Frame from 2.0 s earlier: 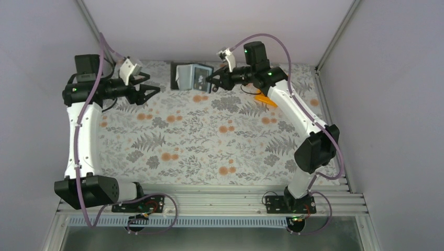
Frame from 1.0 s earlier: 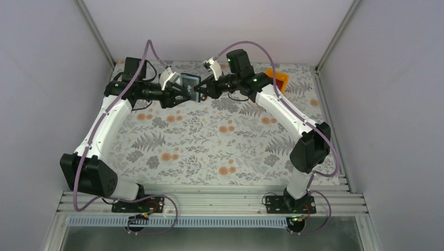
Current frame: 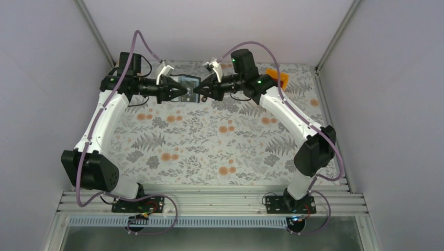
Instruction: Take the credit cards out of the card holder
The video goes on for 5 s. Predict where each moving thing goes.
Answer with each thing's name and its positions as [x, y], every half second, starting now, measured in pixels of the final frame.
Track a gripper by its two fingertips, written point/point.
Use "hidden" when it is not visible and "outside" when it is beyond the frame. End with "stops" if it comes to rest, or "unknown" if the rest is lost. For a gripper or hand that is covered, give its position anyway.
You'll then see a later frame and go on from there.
black card holder with blue sleeves: [185, 88] [187, 90] [188, 92] [189, 92] [191, 91] [207, 83] [227, 74] [239, 69] [239, 71] [237, 72] [221, 80]
black credit card: [190, 90] [189, 93] [188, 95] [190, 95] [191, 94] [188, 101] [183, 110] [180, 124] [187, 136] [191, 129] [191, 130]
robot's left gripper: [187, 90]/[188, 91] [187, 92]/[187, 92] [186, 94]/[186, 95] [180, 94]/[180, 97] [185, 94]/[185, 98] [182, 94]/[182, 95] [169, 95]/[169, 95] [176, 122]/[177, 123] [185, 133]/[185, 133] [190, 124]/[190, 125] [197, 105]/[196, 115]
robot's right gripper: [194, 91]/[195, 89] [192, 95]/[194, 88] [197, 100]/[197, 95] [200, 99]/[200, 97] [200, 99]/[200, 97] [202, 98]/[201, 96] [215, 86]/[216, 85] [244, 74]/[246, 74] [243, 77]/[245, 77] stops

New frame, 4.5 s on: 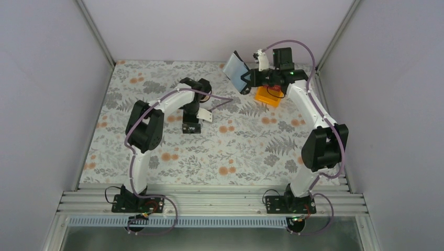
black card holder with blue sleeves: [237, 72] [221, 81] [205, 89] [193, 101] [188, 103] [184, 101] [183, 101] [181, 99] [179, 95] stops
robot's left gripper: [190, 124]/[190, 125] [197, 104]/[196, 114] [175, 62]/[185, 85] [180, 91]/[187, 108] [182, 105]/[182, 106] [178, 103]/[178, 104] [176, 103]/[176, 104] [175, 103]/[175, 104] [175, 97]/[175, 106] [174, 90]/[177, 106] [175, 95]/[175, 97]
robot's right gripper: [242, 77]/[243, 77] [241, 78]/[242, 78] [221, 88]/[223, 87] [198, 106]/[199, 104] [198, 109]/[200, 98] [196, 103]/[198, 88] [198, 107]/[199, 92] [194, 104]/[195, 96] [185, 102]/[185, 100] [180, 95]/[181, 93] [181, 97]/[182, 94]

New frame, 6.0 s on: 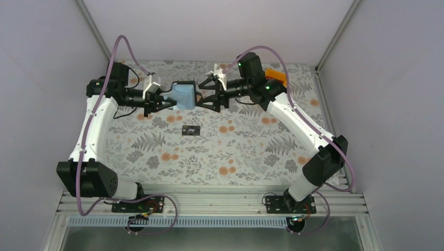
black card holder with blue sleeves: [180, 96] [180, 96] [180, 96] [180, 96] [180, 96] [180, 96] [177, 93] [173, 87] [170, 82] stops
robot's left gripper: [175, 101]/[176, 102] [176, 101]/[176, 102] [175, 102]/[175, 103] [175, 102]/[176, 104] [176, 103]/[176, 104] [176, 102]/[176, 104] [173, 87]/[177, 106] [160, 81]/[174, 92] [160, 81]/[175, 90] [143, 78]/[162, 85] [150, 78]/[163, 87]
robot's right gripper: [197, 104]/[199, 88] [193, 101]/[194, 93] [193, 101]/[195, 92] [194, 104]/[196, 91] [195, 104]/[197, 91] [186, 106]/[187, 95] [185, 94]/[186, 92] [200, 83]/[202, 83] [178, 92]/[179, 91] [179, 90]/[181, 89] [184, 86]/[186, 85]

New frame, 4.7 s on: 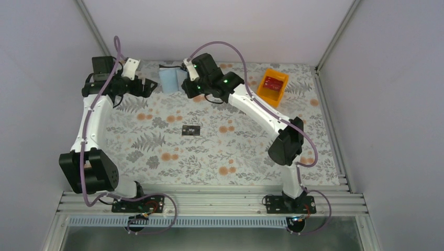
black card holder with blue sleeves: [171, 80] [171, 79] [167, 83] [167, 85] [167, 87] [168, 90] [169, 91] [176, 91] [182, 92] [181, 89] [199, 75]
pale pink credit card: hidden hidden [173, 85] [175, 87] [175, 88] [176, 91] [177, 92] [176, 93] [174, 94] [170, 92] [166, 88]
robot's left gripper: [137, 77]/[157, 84] [160, 81]/[167, 92] [167, 86]/[170, 91] [167, 87]/[170, 91] [168, 89]/[169, 89] [169, 92]/[169, 93] [169, 92]/[169, 93] [167, 92]/[167, 92] [169, 92]/[170, 95] [167, 95]/[167, 95] [161, 91]/[161, 92]
robot's right gripper: [183, 86]/[185, 86] [183, 87]/[185, 86] [174, 92]/[175, 90] [176, 95]/[177, 93] [175, 95]/[176, 93] [177, 97]/[178, 94] [178, 96]/[179, 93] [182, 94]/[183, 93] [183, 97]/[183, 95] [186, 94]/[186, 93] [208, 79]/[208, 78]

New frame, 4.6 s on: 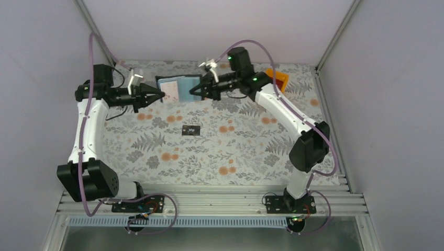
black card holder with blue sleeves: [181, 89] [202, 73] [212, 67] [218, 62] [225, 61] [234, 59] [241, 58] [240, 59] [239, 60] stops
pale pink credit card: [169, 92] [165, 87] [171, 94] [195, 110] [214, 127] [219, 131] stops
robot's left gripper: [164, 93]/[164, 94] [160, 91]/[160, 91] [162, 96]/[162, 96] [189, 106]/[189, 107] [210, 125]/[210, 126] [217, 126]/[217, 126] [221, 129]/[221, 130] [218, 132]/[218, 133] [218, 132]/[218, 134] [218, 132]/[218, 134] [218, 127]/[218, 135]
robot's right gripper: [191, 91]/[191, 90] [209, 77]/[210, 76] [217, 70]/[218, 70] [221, 69]/[223, 69] [227, 66]/[229, 66] [236, 64]/[238, 64] [245, 64]/[247, 64] [244, 65]/[246, 65] stops

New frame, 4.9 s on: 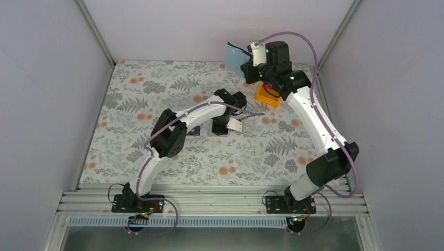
black card holder with blue sleeves: [237, 60] [236, 61] [240, 59] [244, 53] [221, 64] [195, 79] [189, 86] [189, 88] [188, 88] [182, 89] [177, 89]
robot's left gripper: [218, 129]/[218, 135] [218, 123]/[218, 132] [219, 113]/[220, 124] [214, 101]/[215, 118] [170, 63]/[181, 84] [176, 75]/[181, 90] [179, 88]/[179, 89] [178, 90]/[178, 92] [178, 91]/[178, 92] [179, 87]/[179, 92] [175, 81]/[180, 92]
robot's right gripper: [243, 66]/[245, 66] [241, 67]/[243, 66] [242, 68]/[244, 67] [250, 60]/[252, 59] [214, 80]/[215, 78] [201, 87]/[202, 85] [201, 91]/[202, 82] [211, 90]/[212, 77] [202, 89]/[203, 86] [195, 89]/[195, 87] [186, 89]/[187, 88]

